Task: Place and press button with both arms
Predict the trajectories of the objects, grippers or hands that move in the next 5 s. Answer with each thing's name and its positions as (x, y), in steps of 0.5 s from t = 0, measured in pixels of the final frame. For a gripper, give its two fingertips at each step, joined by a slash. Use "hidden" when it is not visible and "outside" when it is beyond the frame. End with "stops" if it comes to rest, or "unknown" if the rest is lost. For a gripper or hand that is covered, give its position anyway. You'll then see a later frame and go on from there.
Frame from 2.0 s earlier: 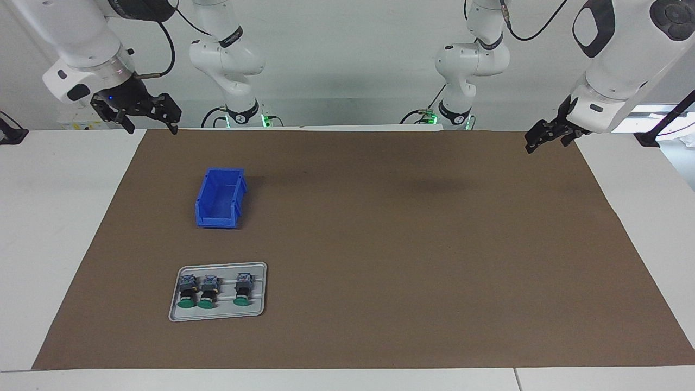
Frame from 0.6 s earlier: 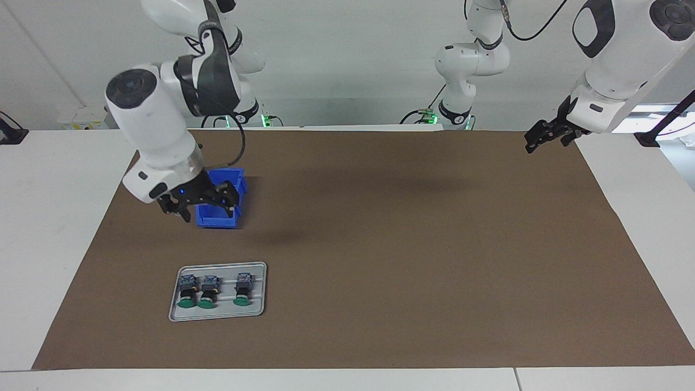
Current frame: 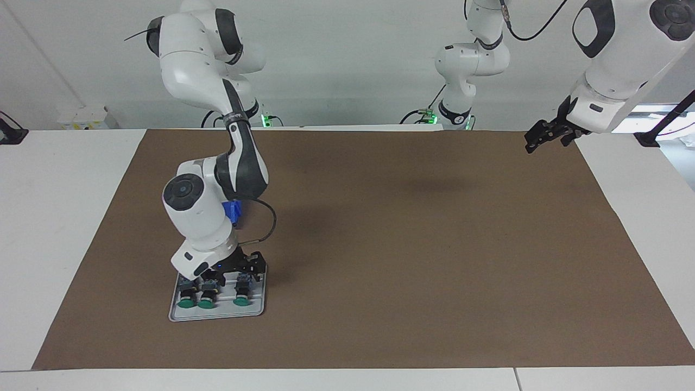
green push button: (243, 289) (243, 288) (243, 270) (243, 252) (266, 230) (316, 203) (350, 198) (369, 207) (372, 213) stops
robot's left gripper: (531, 149)/(564, 142) (531, 149)/(564, 142) (531, 149)/(564, 142) (530, 149)/(564, 142) (530, 149)/(563, 142) (530, 149)/(564, 142) (531, 150)/(564, 142) (531, 150)/(564, 142) (531, 151)/(563, 142) (531, 151)/(563, 142) (520, 159)/(543, 142)
robot's right gripper: (225, 283)/(257, 279) (228, 286)/(257, 282) (235, 286)/(254, 283) (230, 274)/(245, 272) (266, 211)/(281, 213) (323, 186)/(335, 192) (353, 189)/(358, 200) (374, 204)/(377, 214) (375, 207)/(378, 219) (372, 202)/(377, 221) (294, 190)/(310, 215)

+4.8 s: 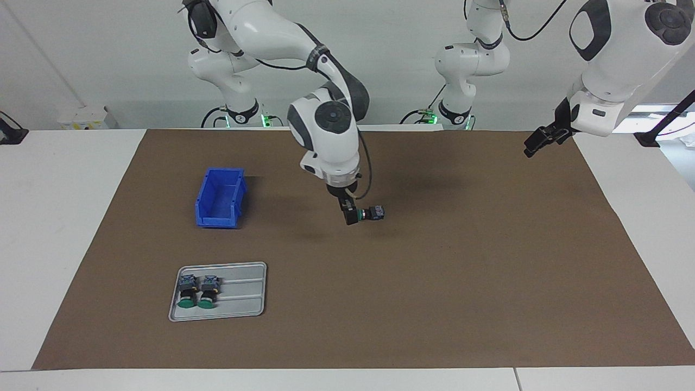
robot's left gripper: (530, 153)/(559, 141) (499, 167)/(515, 145) (451, 188)/(456, 161) (407, 201)/(406, 175) (396, 212)/(394, 185) (385, 214)/(381, 188) (378, 225)/(372, 200) (373, 226)/(367, 202) (369, 226)/(363, 203) (367, 222)/(363, 208) (366, 220)/(363, 211)
robot's right gripper: (340, 196)/(349, 222) (238, 187)/(263, 206) (168, 163)/(202, 170) (155, 141)/(191, 143) (136, 143)/(173, 145) stops

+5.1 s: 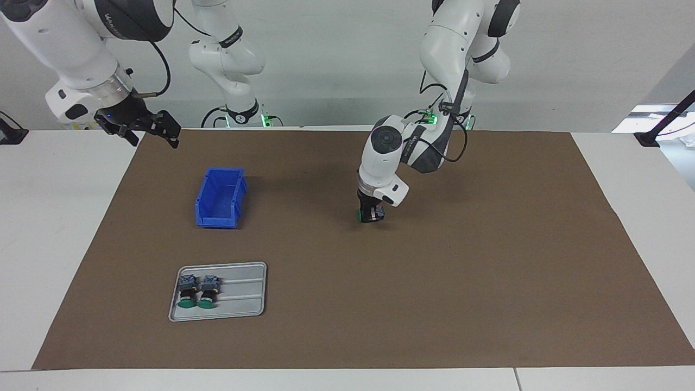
robot's left gripper: (366, 220)/(363, 212) (373, 219)/(370, 210) (377, 219)/(373, 210) (371, 225)/(367, 215) (378, 226)/(374, 216) stops

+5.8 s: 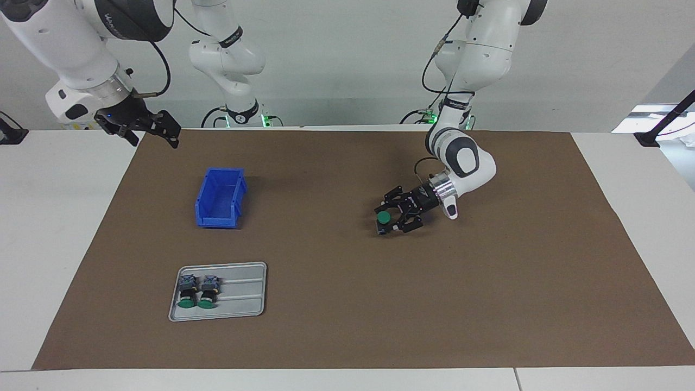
robot's left gripper: (386, 230)/(377, 213) (387, 229)/(378, 212) (386, 217)/(378, 203) (384, 211)/(380, 202) (385, 205)/(385, 198) (395, 204)/(397, 200) (413, 198)/(414, 197) (395, 207)/(396, 206) (384, 215)/(384, 214) stops

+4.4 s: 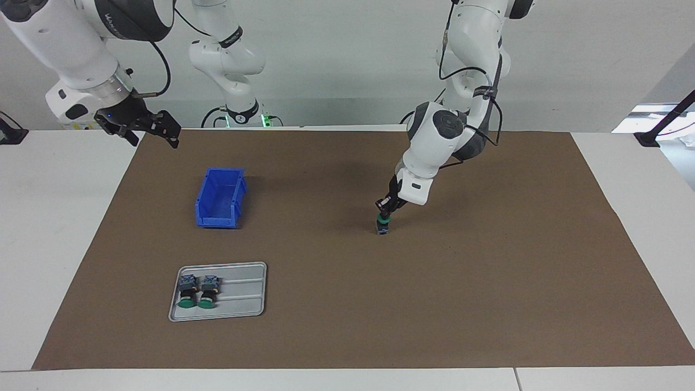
green push button: (383, 223) (383, 223) (383, 223) (383, 223) (383, 223) (383, 223) (383, 223) (383, 223) (383, 223) (375, 224) (359, 227)
robot's left gripper: (384, 217)/(384, 217) (384, 218)/(384, 218) (385, 218)/(386, 218) (416, 207)/(421, 204) (483, 202)/(496, 192) (532, 174)/(557, 161) (556, 145)/(586, 132) (565, 148)/(595, 134) (569, 150)/(598, 136) (553, 154)/(585, 145) (551, 153)/(585, 147)
robot's right gripper: (138, 143)/(175, 145) (138, 143)/(175, 145) (138, 143)/(175, 145) (138, 143)/(175, 145) (140, 140)/(177, 142) (188, 142)/(227, 141) (302, 158)/(337, 158) (371, 194)/(403, 192) (369, 216)/(399, 214) (372, 224)/(389, 222) (359, 227)/(371, 227)

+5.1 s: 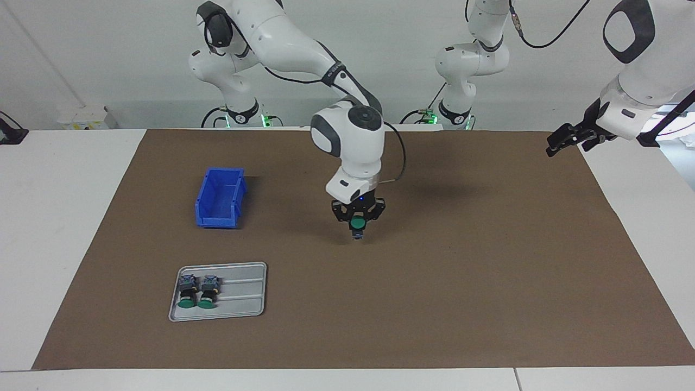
green push button: (357, 227) (272, 203) (207, 186) (213, 195) (217, 200) (218, 204) stops
robot's right gripper: (353, 228)/(364, 227) (253, 197)/(266, 196) (201, 186)/(213, 184) (209, 197)/(221, 195) (212, 200)/(224, 198) (212, 200)/(225, 198) (208, 201)/(227, 198) (186, 185)/(220, 180) (161, 144)/(201, 139) (152, 138)/(193, 132) (149, 141)/(191, 136)

